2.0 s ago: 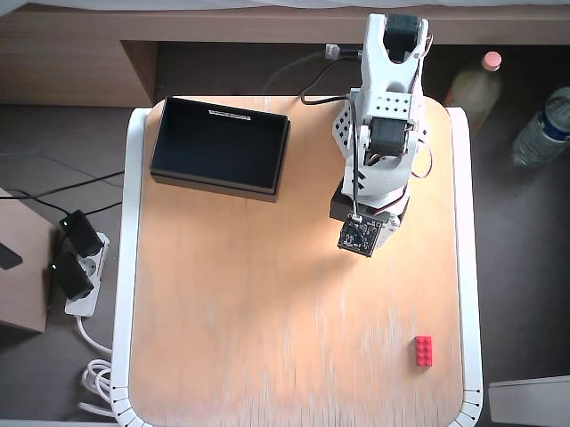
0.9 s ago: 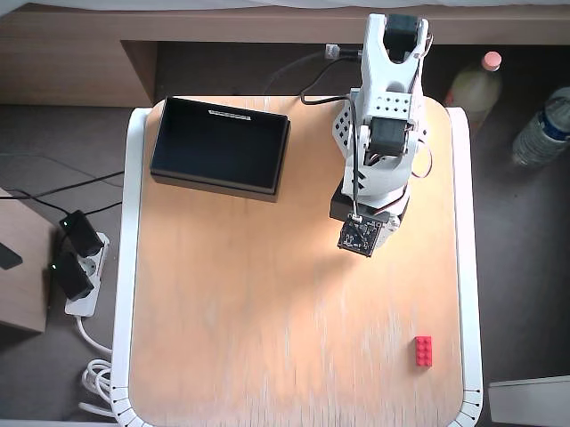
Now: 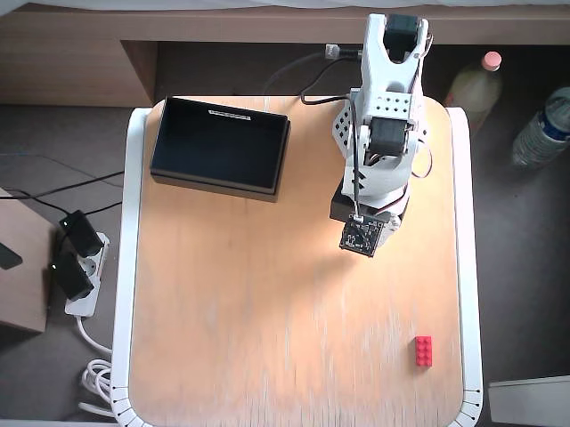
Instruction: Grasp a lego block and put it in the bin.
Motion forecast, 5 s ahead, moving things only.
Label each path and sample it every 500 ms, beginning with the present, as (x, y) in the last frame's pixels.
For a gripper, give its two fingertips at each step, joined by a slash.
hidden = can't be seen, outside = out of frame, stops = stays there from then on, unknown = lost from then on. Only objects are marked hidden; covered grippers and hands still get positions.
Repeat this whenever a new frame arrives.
white robot gripper: (354, 242)/(363, 245) (362, 244)/(371, 246) (370, 246)/(378, 247) (378, 258)/(389, 259) (388, 286)/(404, 287) (398, 314)/(419, 314) (405, 335)/(431, 334) (410, 345)/(438, 343) (412, 351)/(440, 349) (413, 351)/(434, 351) (405, 350)/(423, 351)

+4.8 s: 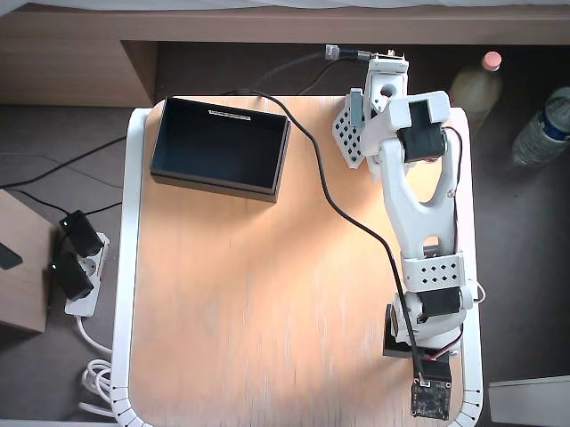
red lego block: hidden hidden hidden (224, 246) (204, 206) (205, 171) (225, 157) (231, 150) (243, 163) (255, 171) hidden
white robot gripper: (413, 351)/(431, 351) (393, 349)/(410, 351) (349, 335)/(366, 342) (260, 272)/(273, 285) (204, 197)/(211, 215) (206, 161)/(210, 180) (226, 148)/(229, 166) (233, 141)/(236, 159) (232, 138)/(237, 159) (224, 138)/(227, 162) (228, 179)/(235, 202)

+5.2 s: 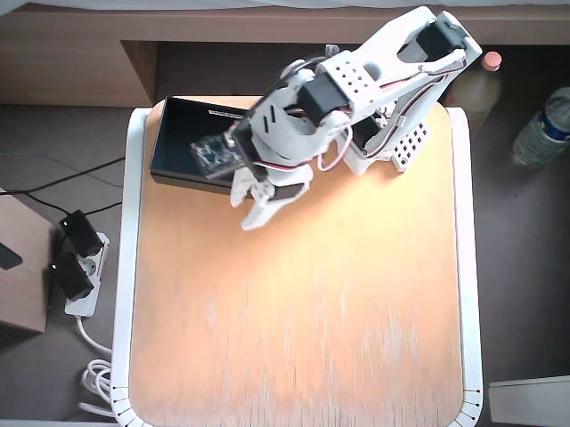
white robot gripper: (234, 206)/(245, 229) (313, 259)/(337, 272) (361, 265)/(372, 266) (364, 262)/(374, 262) (364, 248)/(373, 249) stops

